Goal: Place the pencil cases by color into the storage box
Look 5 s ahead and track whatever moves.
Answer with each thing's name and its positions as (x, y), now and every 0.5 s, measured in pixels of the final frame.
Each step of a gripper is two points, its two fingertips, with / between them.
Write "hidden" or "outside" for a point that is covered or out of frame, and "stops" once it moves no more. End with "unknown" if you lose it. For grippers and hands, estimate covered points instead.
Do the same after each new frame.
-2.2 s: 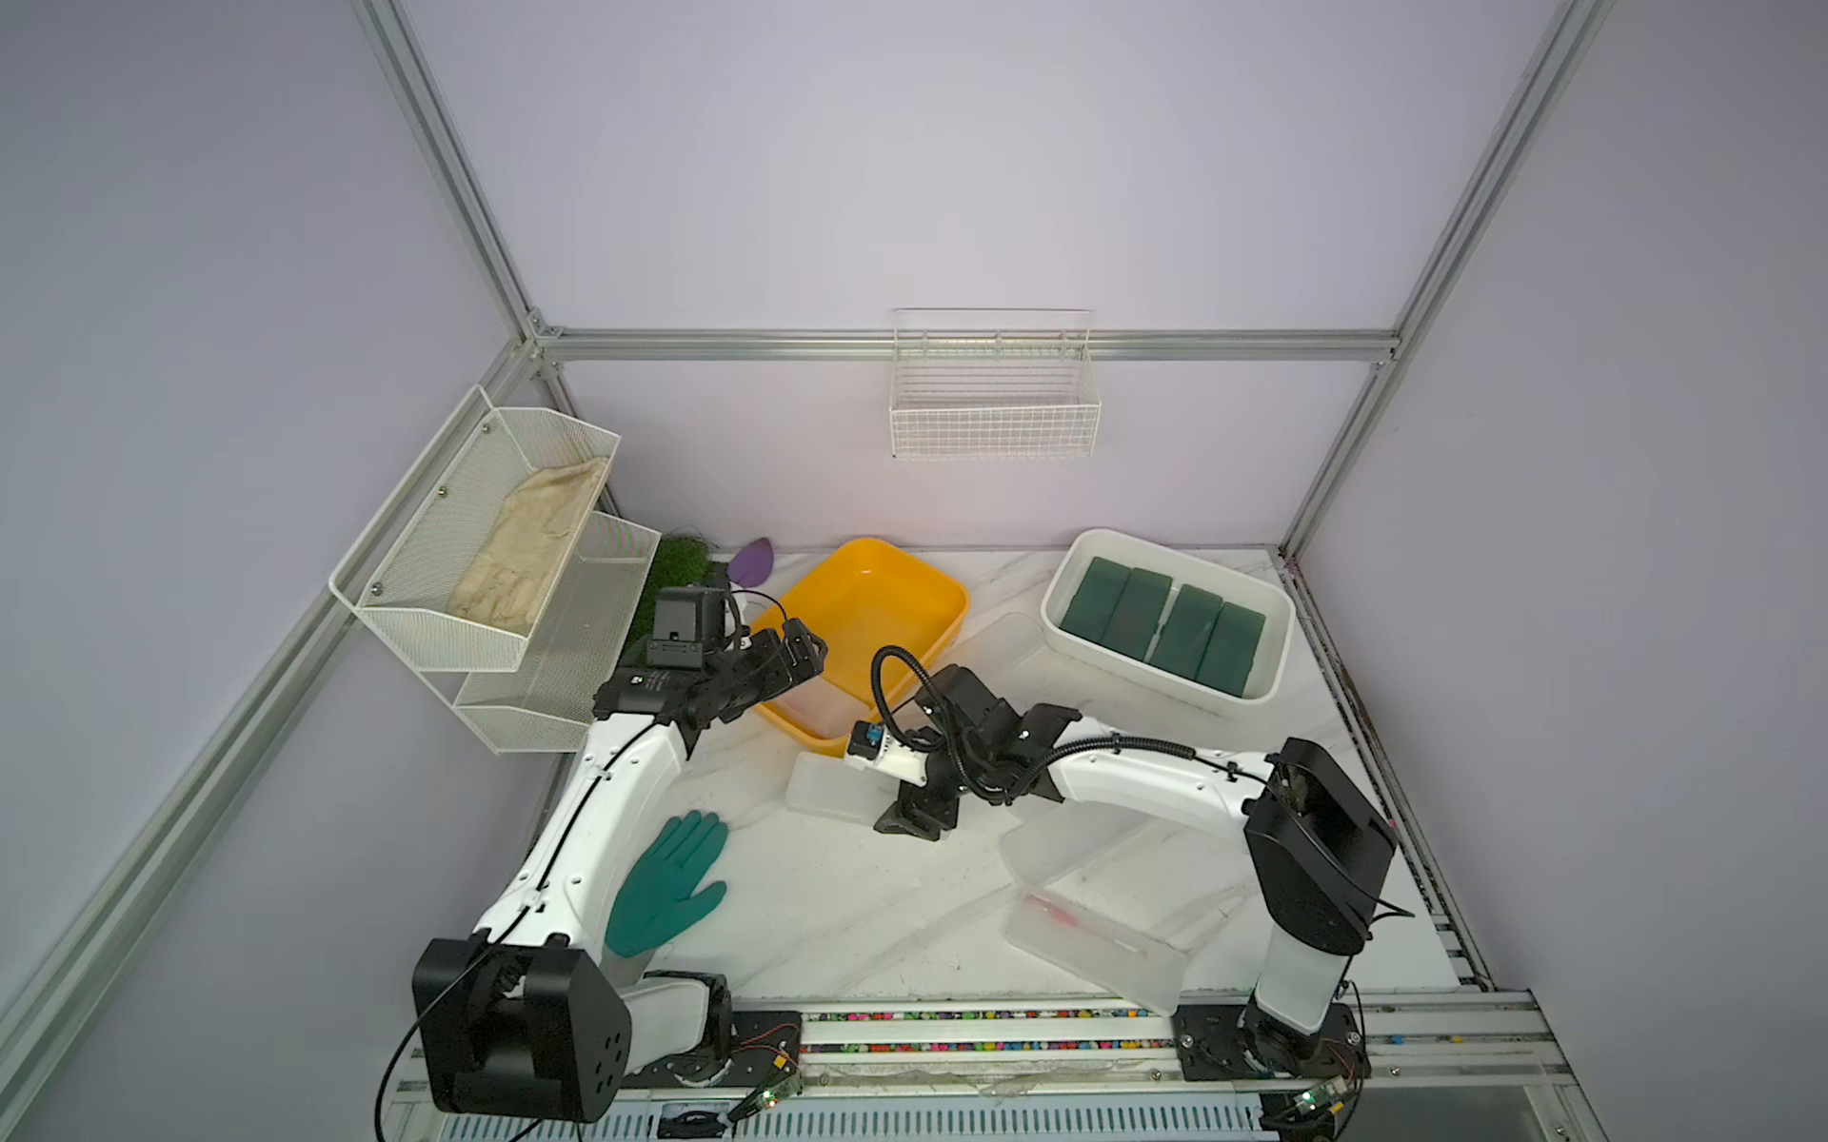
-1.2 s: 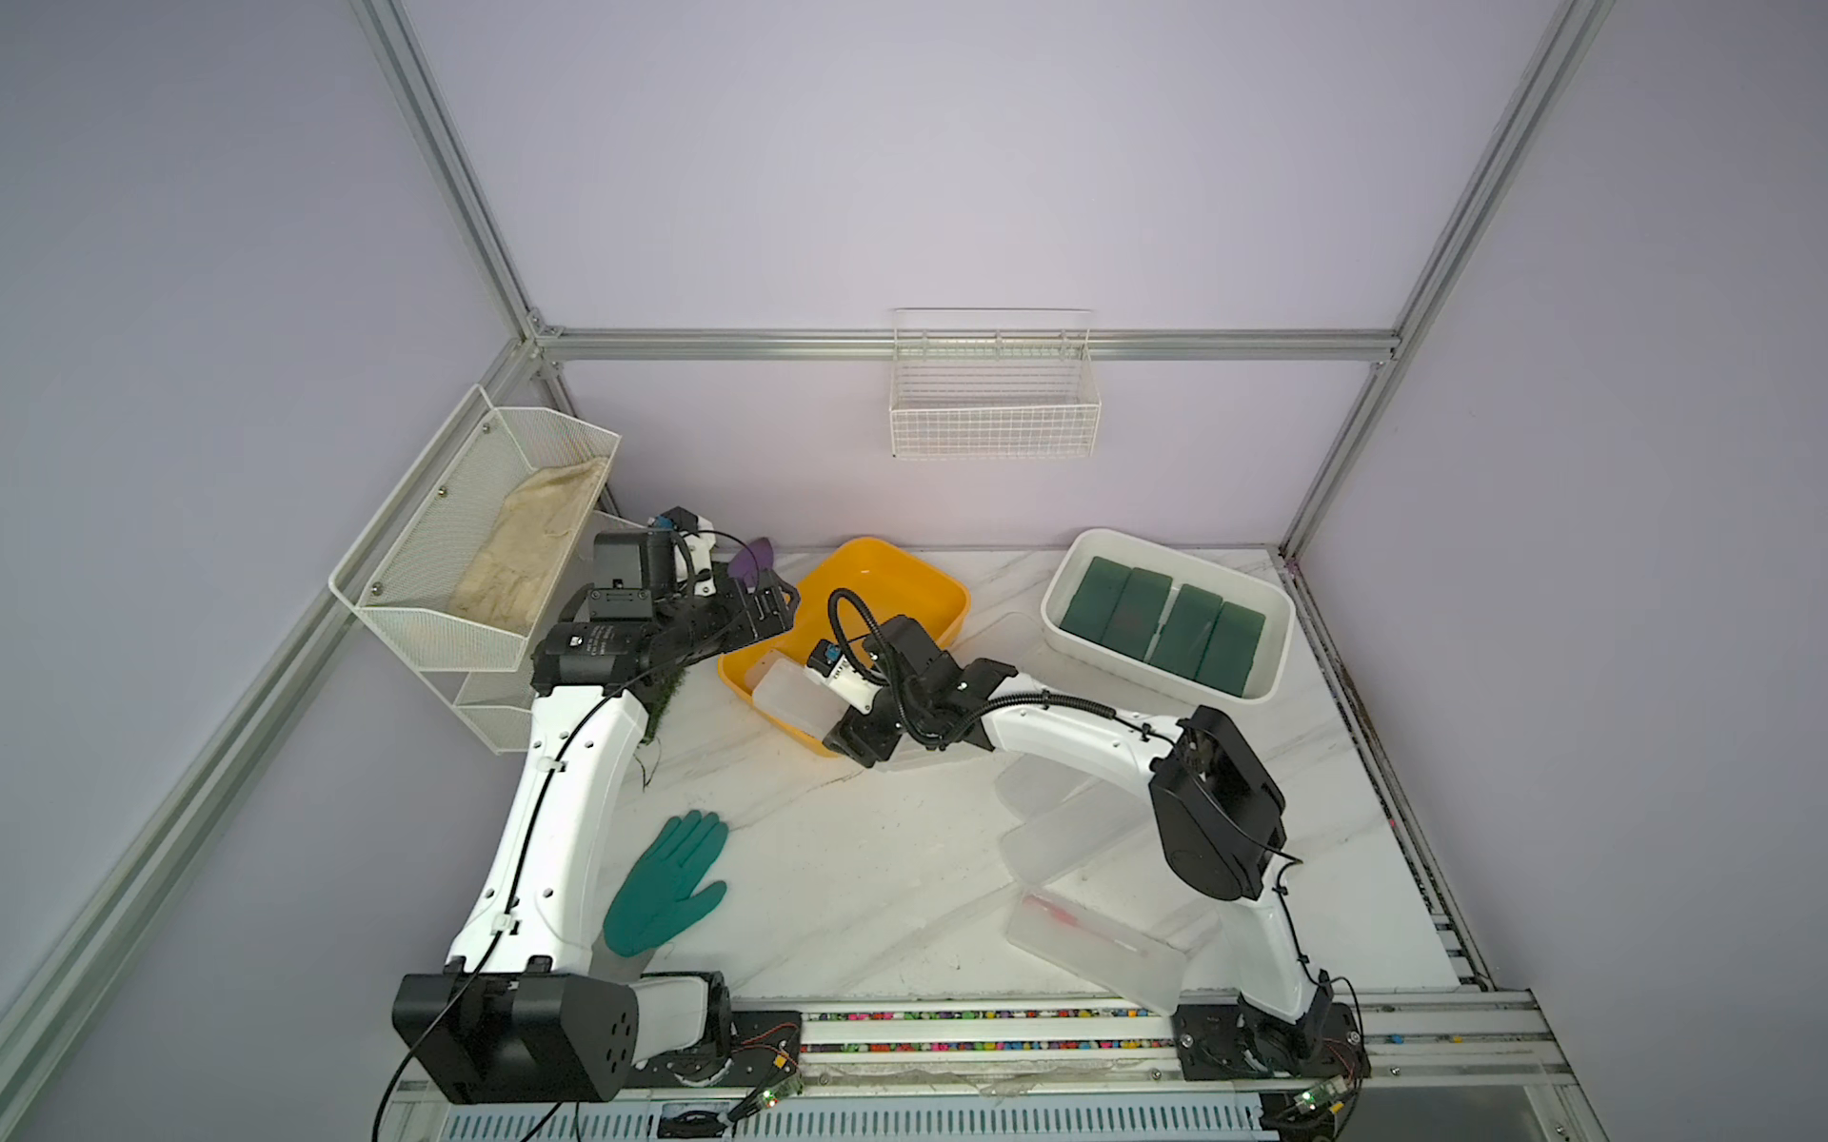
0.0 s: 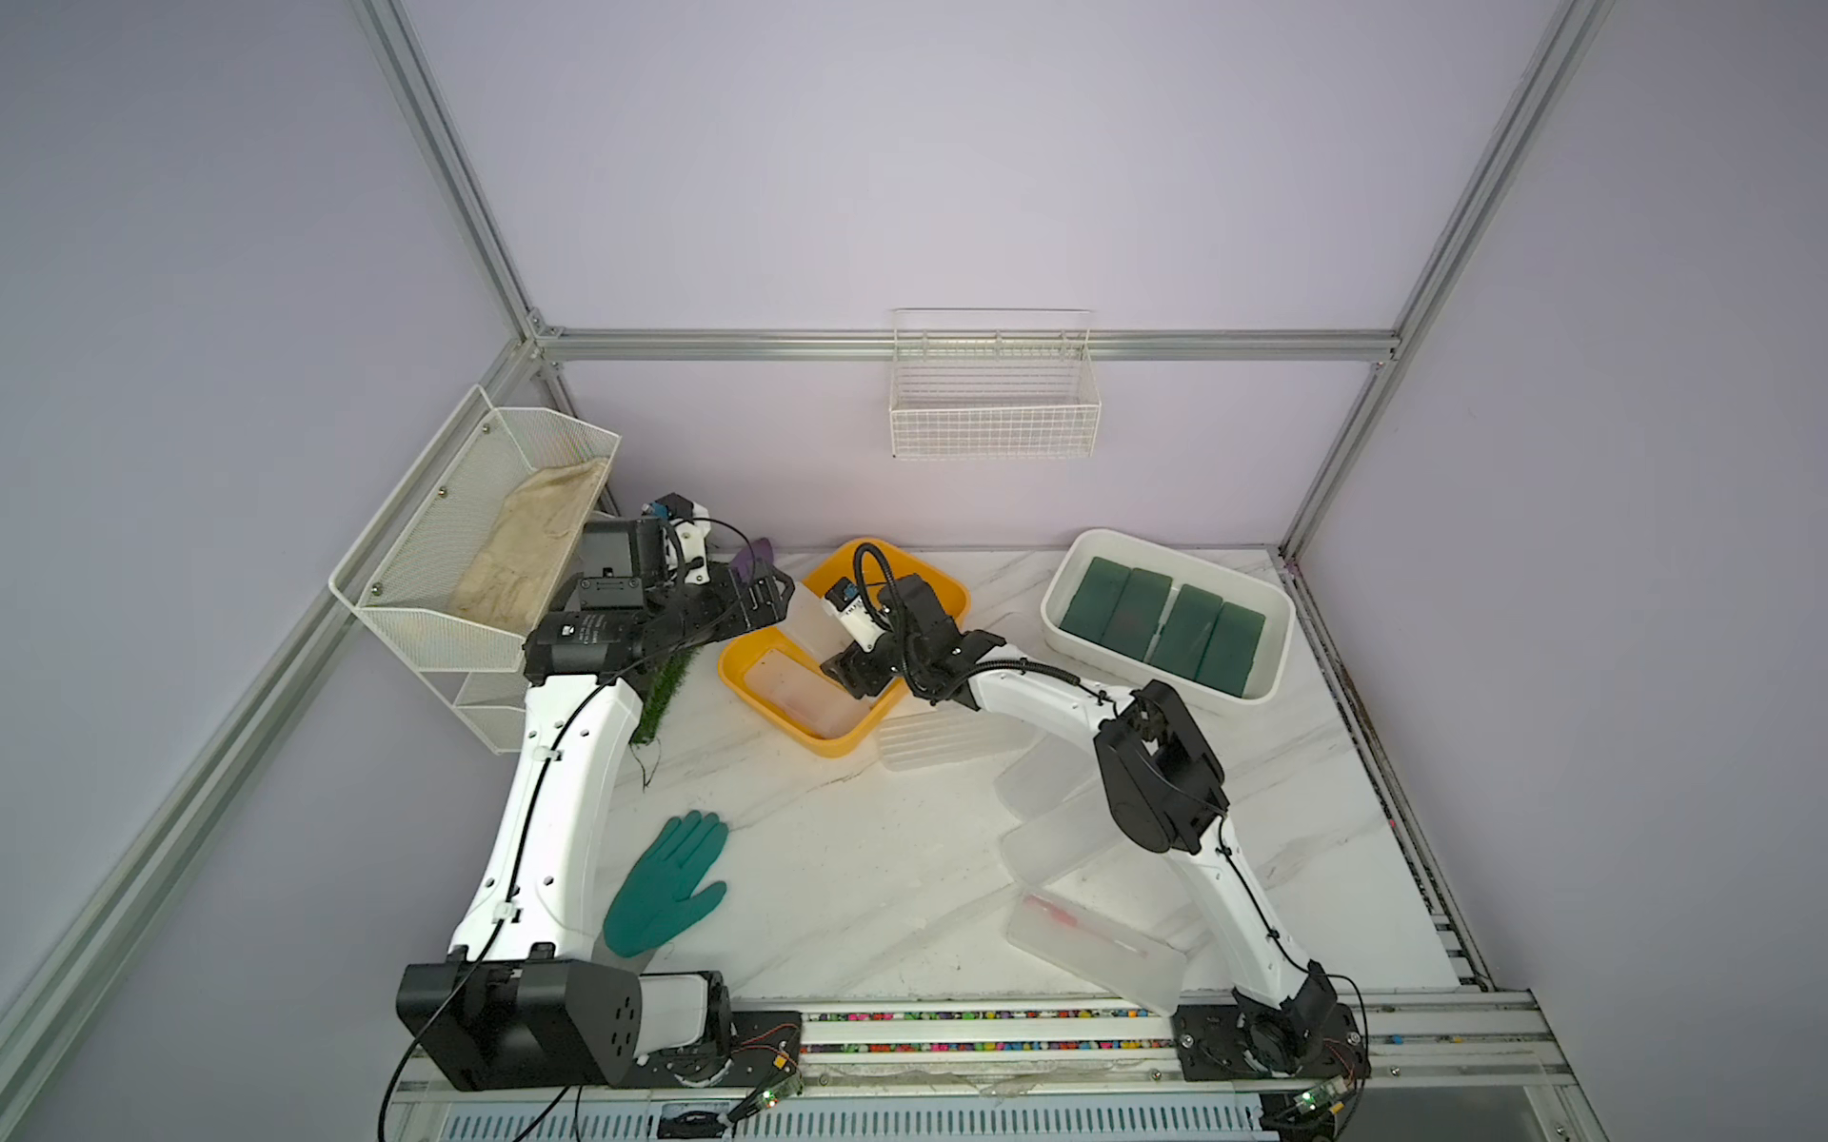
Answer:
robot's left gripper: (724, 607)/(792, 583) (726, 597)/(793, 575) (726, 615)/(793, 595) (727, 620)/(794, 601) (728, 620)/(794, 602) (730, 623)/(796, 604) (731, 625)/(797, 605) (730, 623)/(796, 604) (755, 623)/(824, 614) (941, 719)/(985, 786) (1015, 793)/(1020, 884)
robot's right gripper: (822, 667)/(850, 636) (829, 660)/(858, 630) (836, 668)/(864, 637) (831, 654)/(860, 623) (835, 672)/(862, 641) (837, 676)/(863, 644) (828, 685)/(856, 648) (815, 661)/(848, 621) (859, 608)/(905, 573) (1048, 597)/(1102, 595) (1144, 578)/(1192, 602)

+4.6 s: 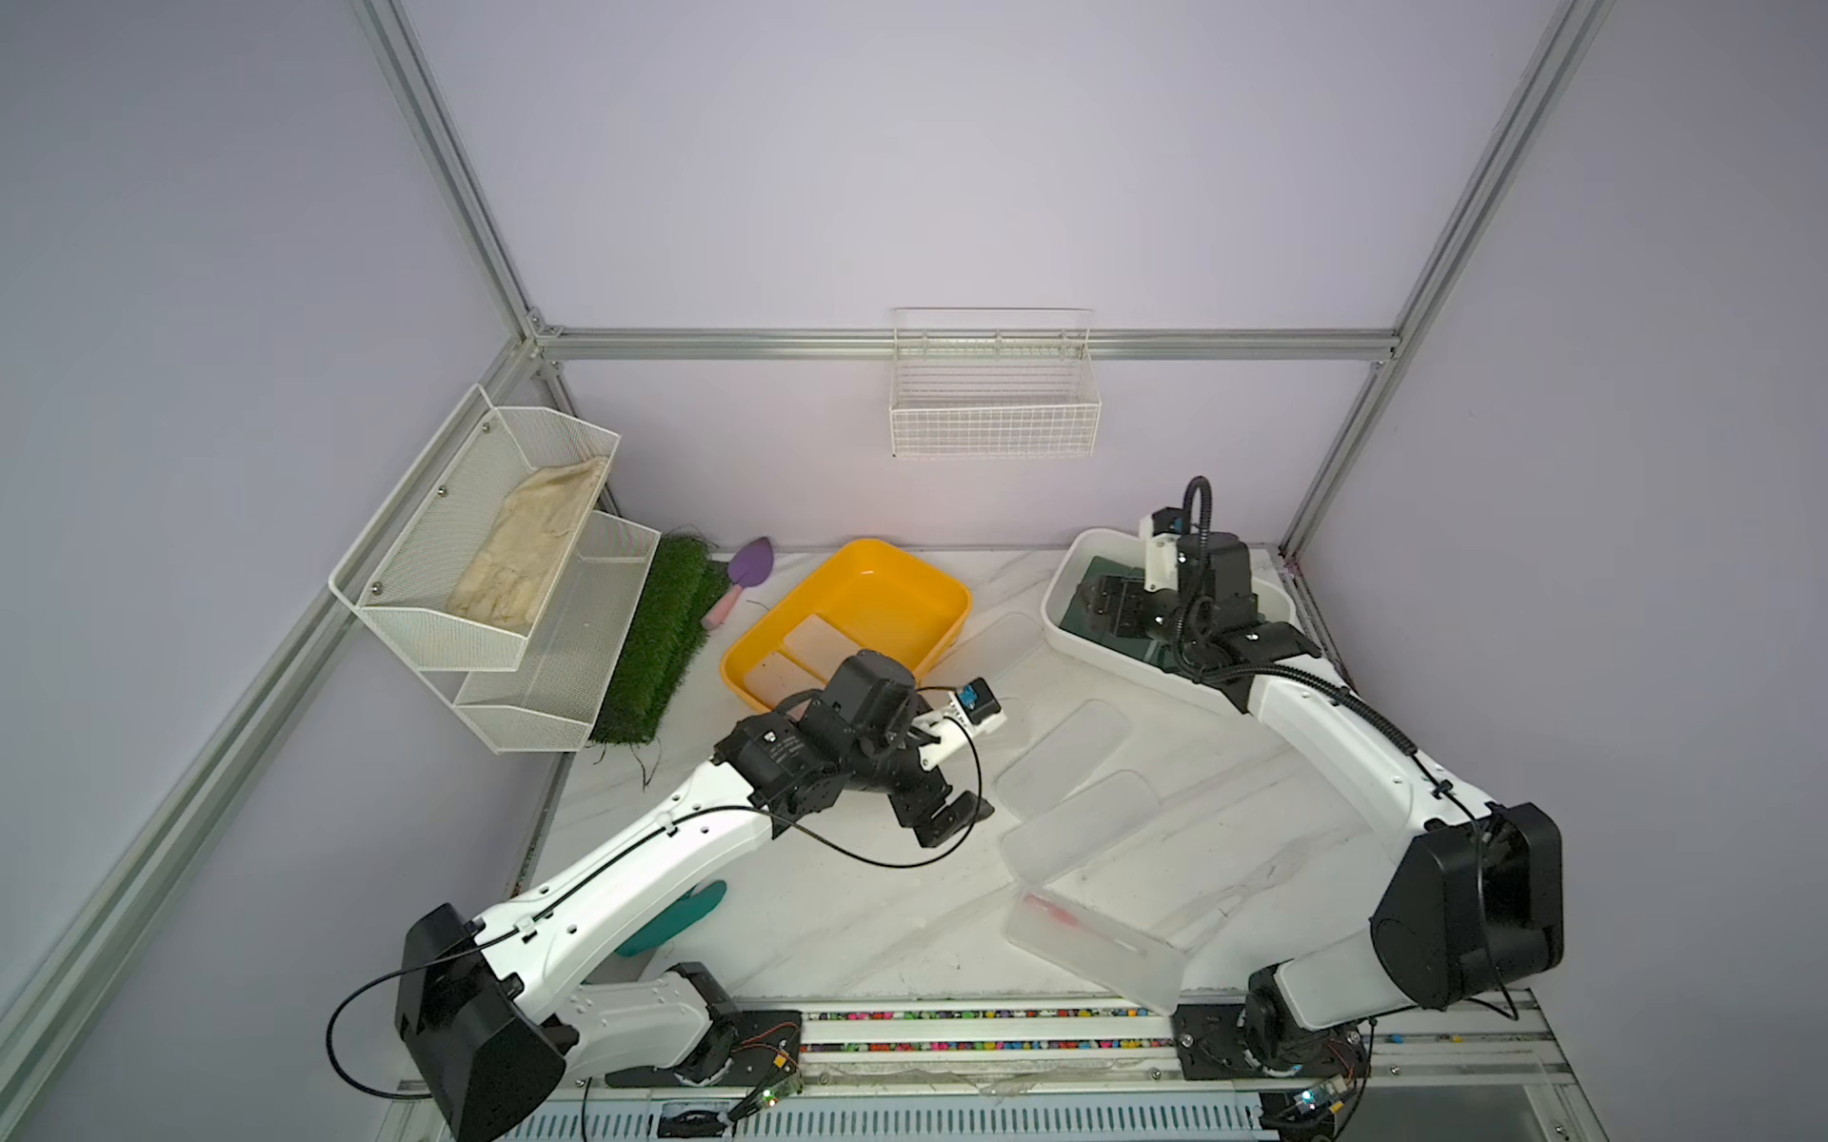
translucent pencil case with red pen: (1094, 945) (1094, 945) (1094, 945) (1094, 945) (1094, 945) (1094, 945) (1094, 945) (1099, 940) (1113, 918) (1062, 838) (1006, 756)
robot's left gripper: (952, 738)/(989, 810) (1025, 800)/(1027, 891) (1055, 866)/(1036, 951) (1064, 876)/(1042, 959) (1063, 877)/(1040, 956) (1065, 880)/(1042, 958) (1060, 896)/(1038, 969) (1060, 898)/(1046, 951) (1068, 877)/(1057, 934) (1033, 852)/(1031, 909) (953, 750)/(970, 797)
robot's right gripper: (1075, 591)/(1130, 596) (1144, 576)/(1192, 601) (1156, 570)/(1201, 596) (1155, 567)/(1199, 592) (1153, 564)/(1197, 589) (1151, 562)/(1194, 587) (1150, 564)/(1193, 588) (1150, 564)/(1194, 588) (1158, 558)/(1204, 583) (1182, 533)/(1231, 555) (1133, 540)/(1186, 550)

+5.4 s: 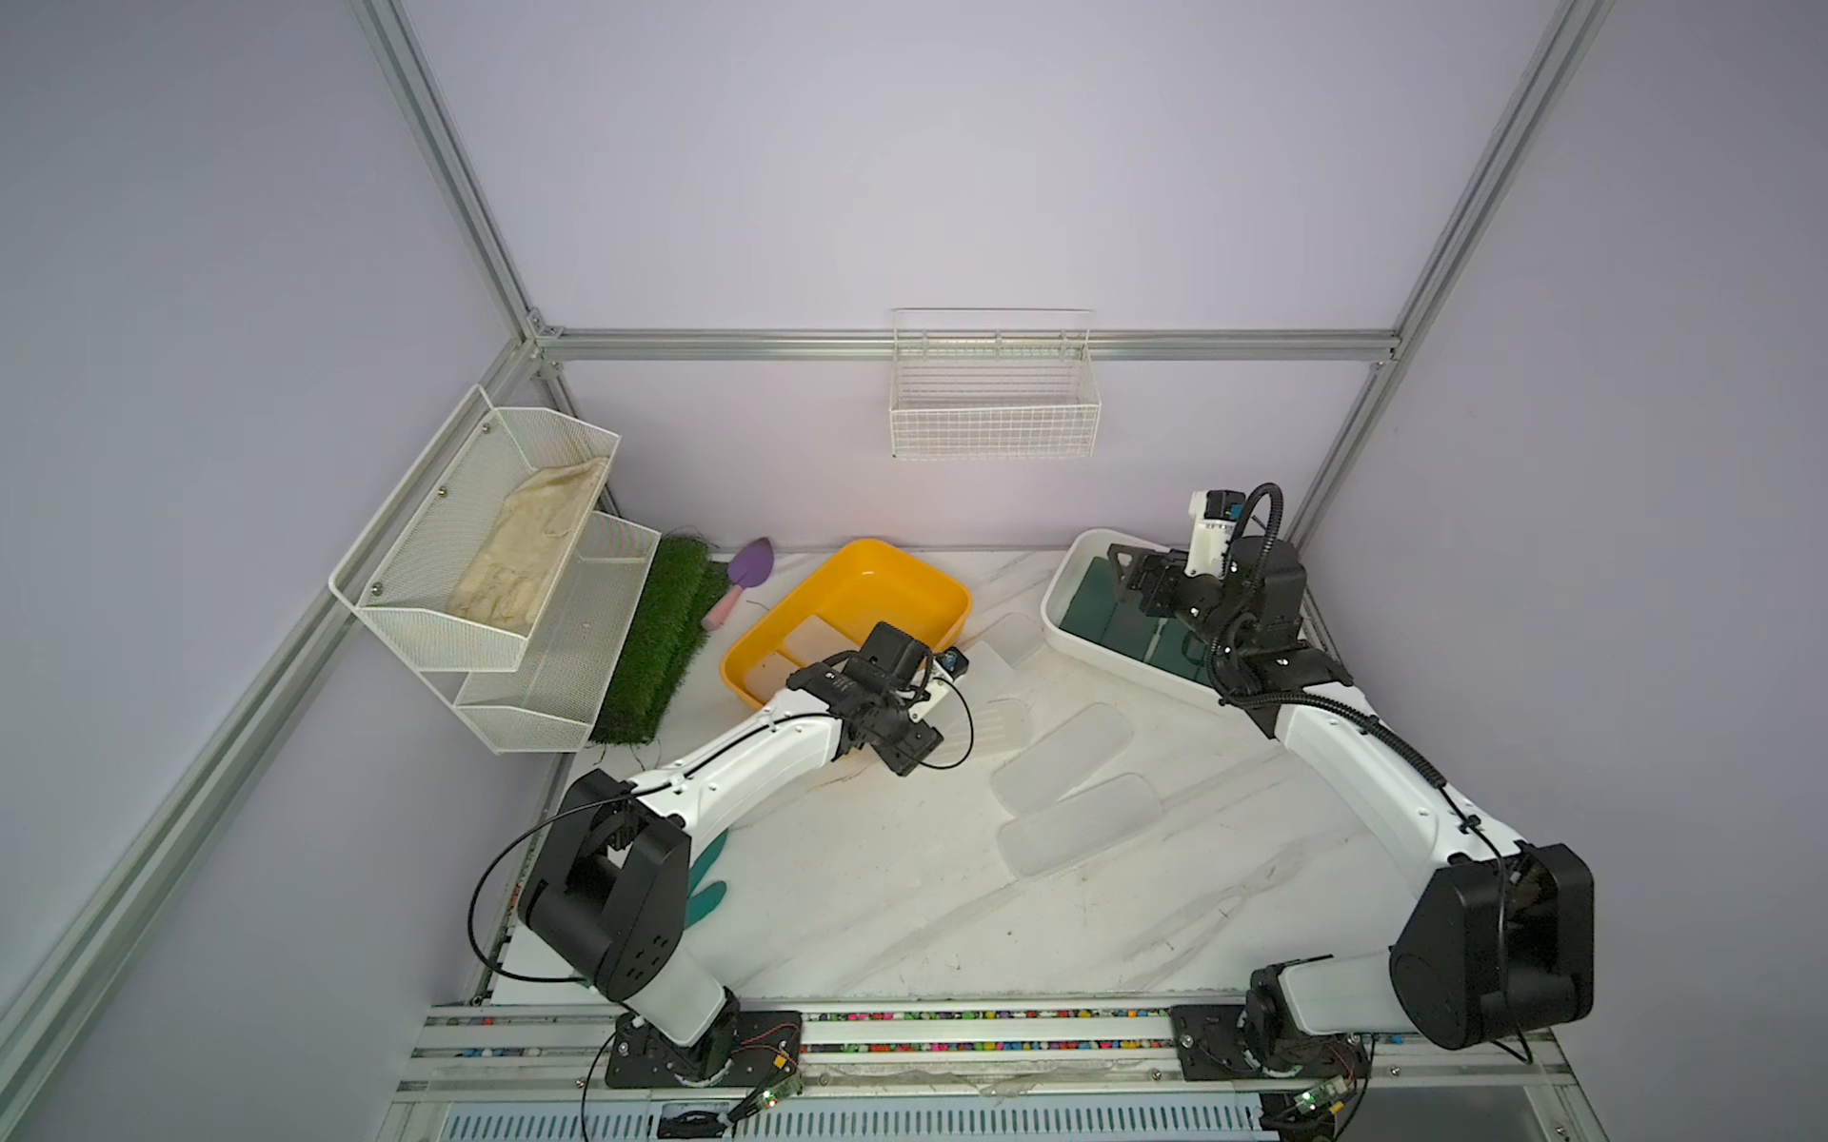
translucent pencil case with red pen: (957, 694) (910, 638) (880, 617) (871, 617) stops
robot's left gripper: (897, 711)/(929, 747) (859, 661)/(901, 683) (844, 656)/(891, 660) (849, 654)/(893, 643) (852, 651)/(889, 629) (861, 642)/(893, 612) (866, 641)/(893, 609) (867, 650)/(892, 618) (864, 652)/(894, 611) (857, 637)/(895, 596) (835, 577)/(893, 550)
robot's right gripper: (1110, 549)/(1164, 554) (1065, 581)/(1118, 574) (1021, 619)/(1072, 599) (1005, 646)/(1053, 620) (1006, 646)/(1055, 620) (1005, 647)/(1052, 620) (986, 675)/(1028, 635) (965, 705)/(1001, 659) (960, 712)/(994, 666) (959, 705)/(995, 660) (972, 644)/(1027, 620)

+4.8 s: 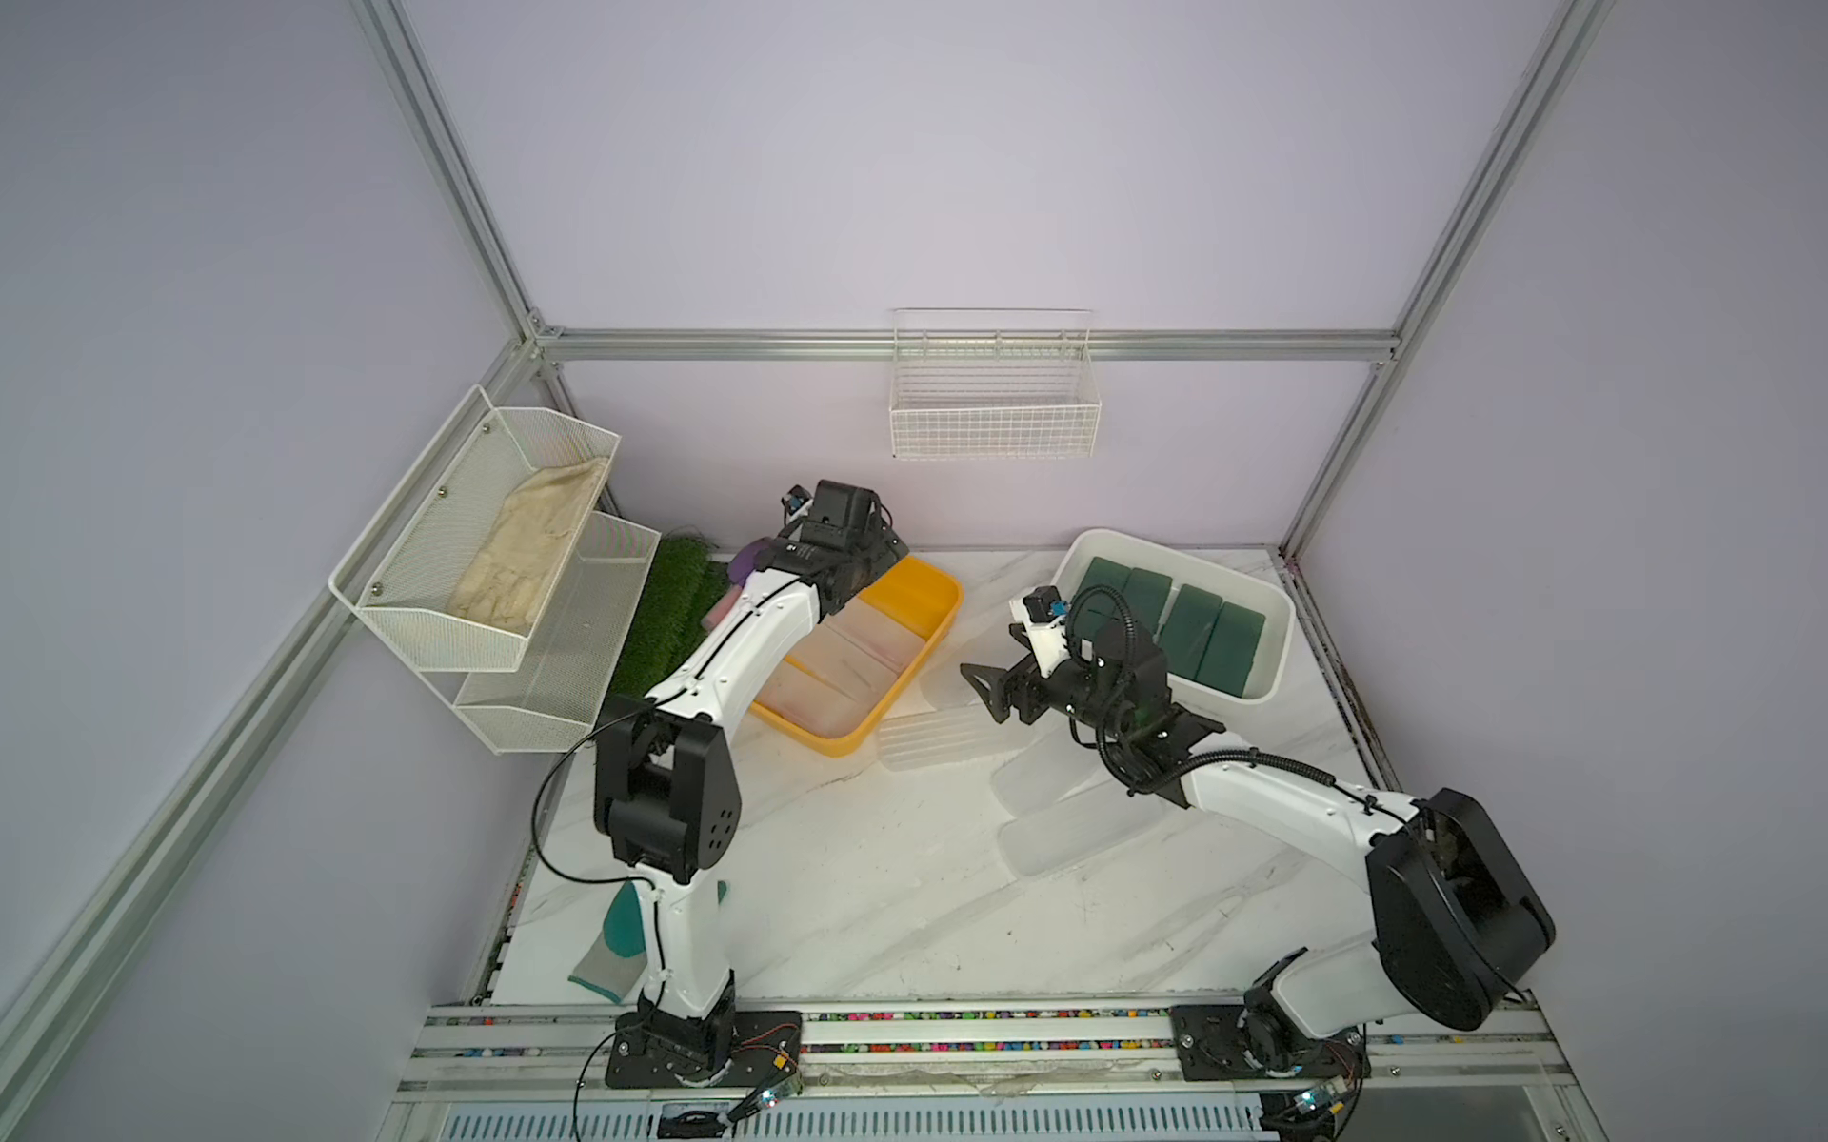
robot's left gripper: (844, 581)/(890, 541) (834, 606)/(900, 599) (833, 669)/(902, 683) (890, 683)/(954, 728) (895, 686)/(958, 735) (909, 683)/(973, 731) (932, 691)/(995, 745) stops
robot's right gripper: (962, 669)/(1006, 633) (982, 615)/(1042, 609) (1021, 597)/(1085, 617) (1035, 667)/(1093, 704) (1101, 683)/(1151, 735) (1116, 723)/(1161, 779) (1126, 771)/(1167, 827) (1113, 777)/(1153, 833) (1104, 782)/(1146, 838) stops

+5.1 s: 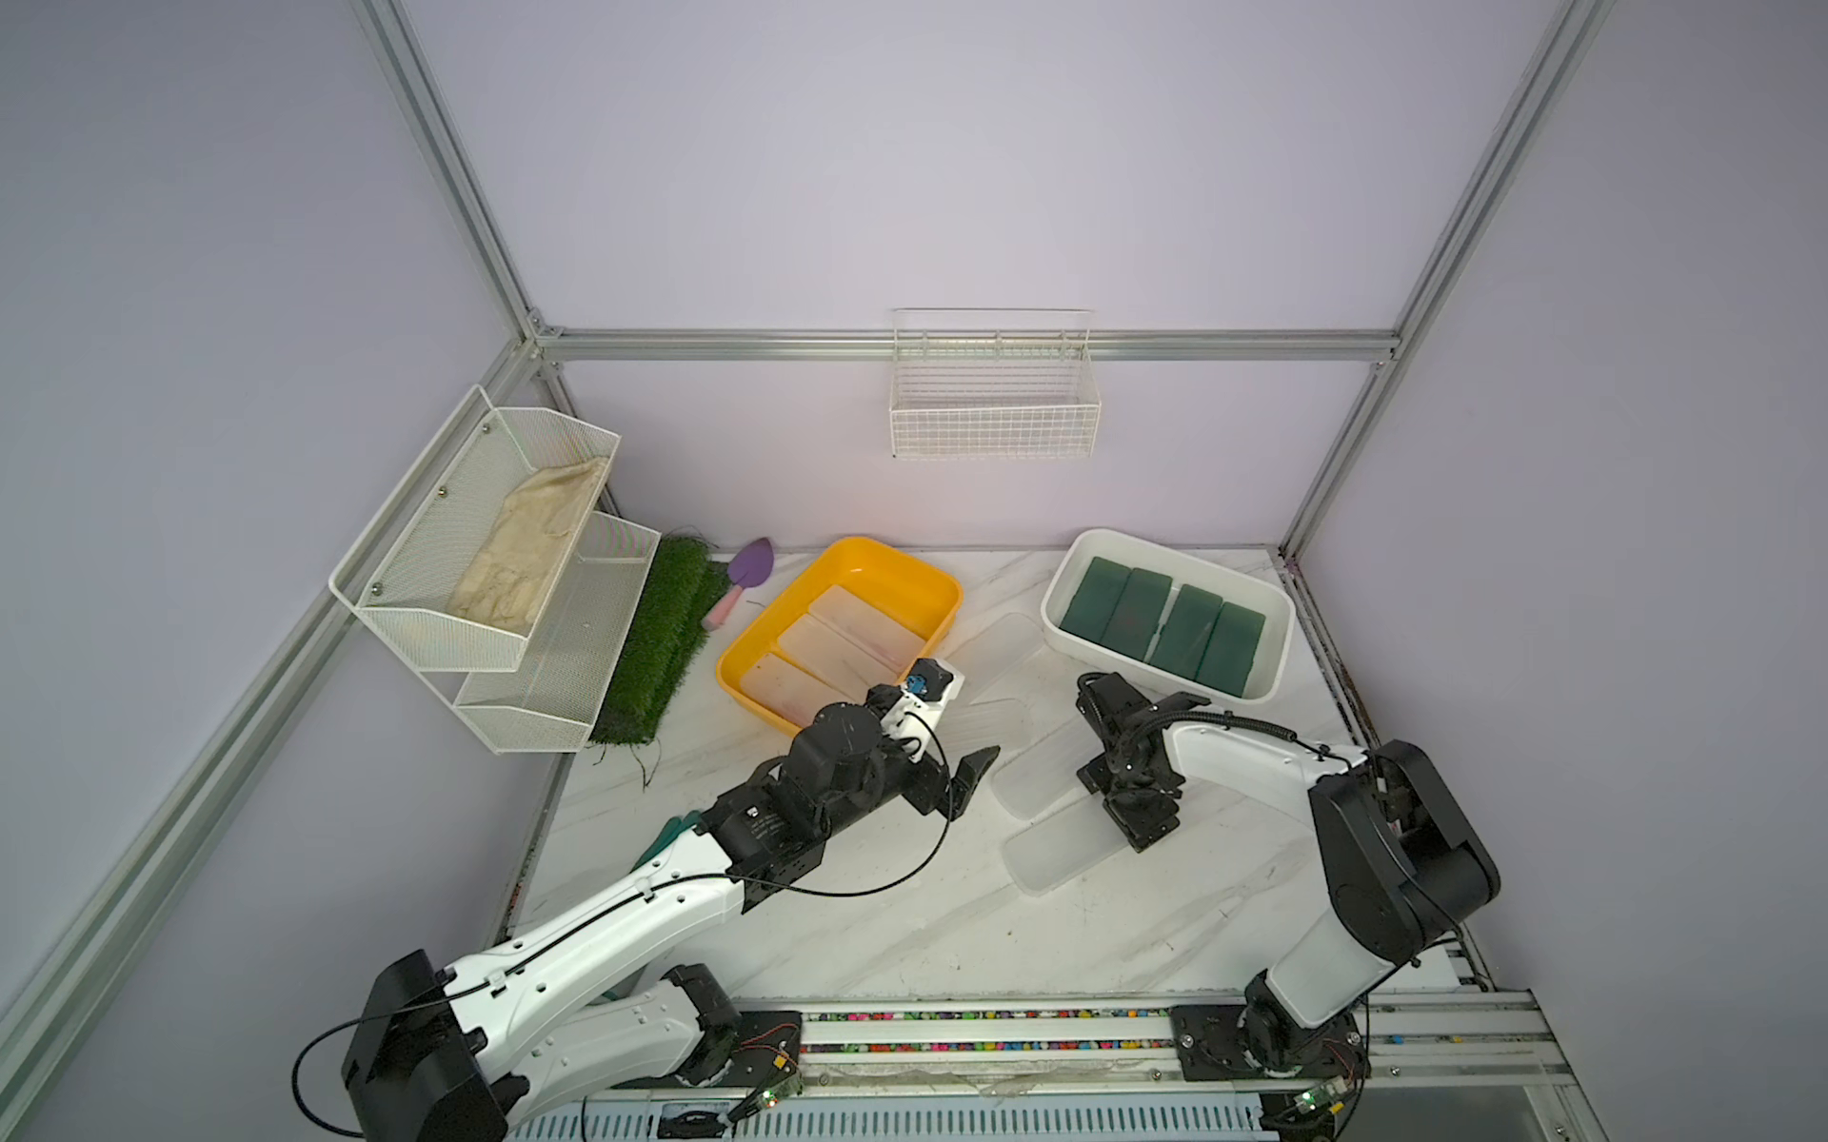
translucent white pencil case: (828, 660) (828, 660) (828, 660) (828, 660) (828, 660) (828, 660) (828, 660) (828, 660) (833, 663) (844, 679) (853, 691)
translucent white pencil case: (1083, 831) (1097, 820) (1104, 786) (1105, 745) (1062, 679) (1020, 617) (1018, 597) (1017, 578) (1017, 574) (1003, 569) (977, 575)
clear ribbed pencil case: (954, 734) (954, 734) (954, 734) (954, 734) (954, 734) (954, 734) (954, 734) (954, 734) (957, 735) (970, 754) (978, 766)
translucent white pencil case: (797, 694) (797, 694) (797, 694) (797, 694) (797, 694) (797, 694) (797, 694) (797, 694) (804, 697) (817, 715) (827, 728)
yellow storage box: (840, 642) (840, 642) (840, 642) (840, 642) (840, 642) (840, 642) (840, 642) (840, 642) (845, 646) (857, 660) (866, 670)
robot's left gripper: (934, 697)/(997, 750) (933, 703)/(997, 752) (933, 710)/(997, 754) (890, 705)/(961, 730) (852, 702)/(922, 713) (854, 701)/(923, 718) (866, 691)/(913, 713) (871, 700)/(895, 713) (896, 701)/(907, 709) (908, 728)/(917, 736) (893, 752)/(905, 762)
robot's right gripper: (1101, 795)/(1136, 841) (1120, 782)/(1155, 827) (1129, 733)/(1168, 775) (1119, 688)/(1164, 725) (1056, 621)/(1106, 644) (1009, 569)/(1059, 582) (999, 540)/(1050, 549) (1004, 530)/(1055, 539) (1006, 527)/(1057, 537) (990, 523)/(1040, 528) (945, 555)/(992, 546)

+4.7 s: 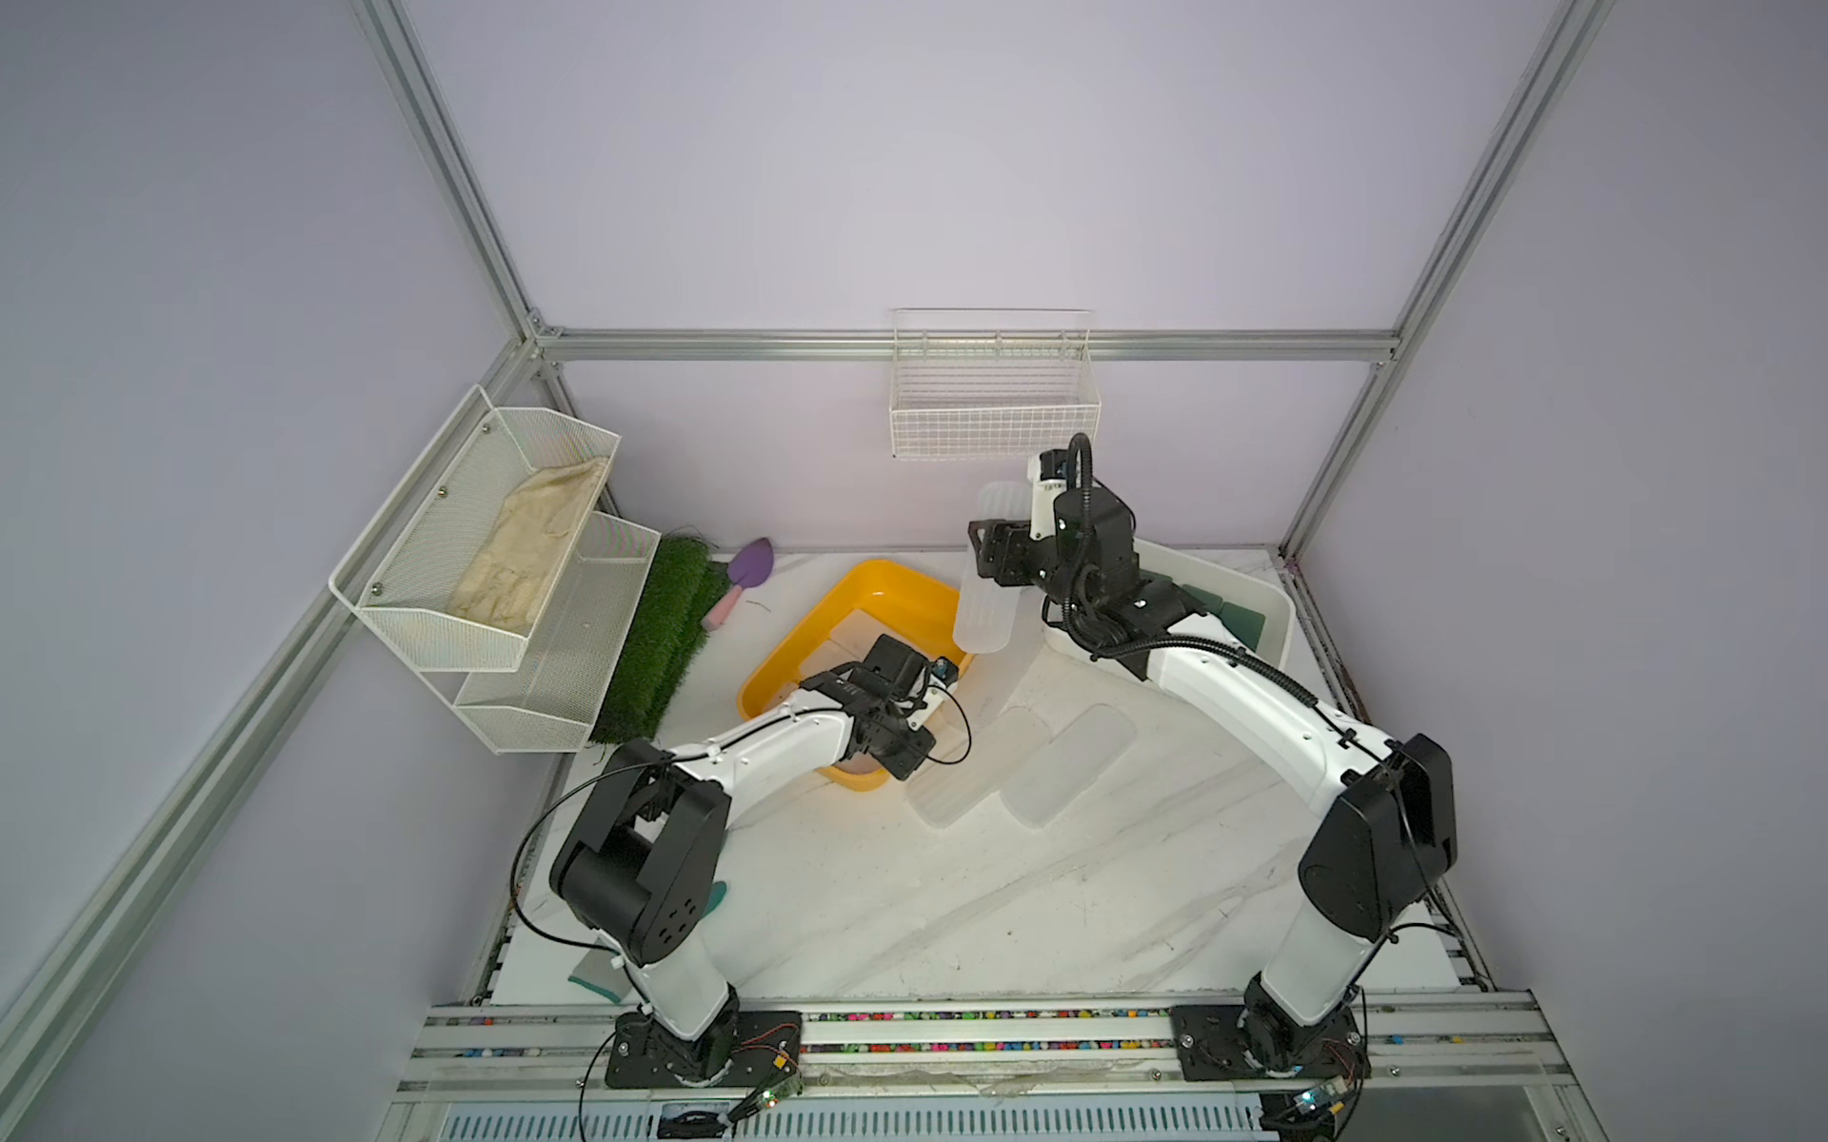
translucent white pencil case: (994, 565) (965, 581) (937, 597) (924, 601) (919, 606) (914, 609) (912, 616) (912, 623) stops
robot's left gripper: (909, 742)/(917, 750) (873, 736)/(905, 758) (826, 686)/(898, 711) (825, 685)/(897, 711) (824, 682)/(896, 708) (815, 677)/(888, 701) (812, 675)/(885, 698) (806, 678)/(880, 699) stops
robot's right gripper: (971, 527)/(1021, 526) (934, 561)/(978, 547) (905, 576)/(942, 554) (892, 584)/(925, 554) (885, 591)/(915, 558) (880, 596)/(909, 561) (877, 606)/(905, 572) (873, 615)/(900, 581) (873, 625)/(908, 588) (865, 594)/(909, 559) (873, 586)/(912, 556)

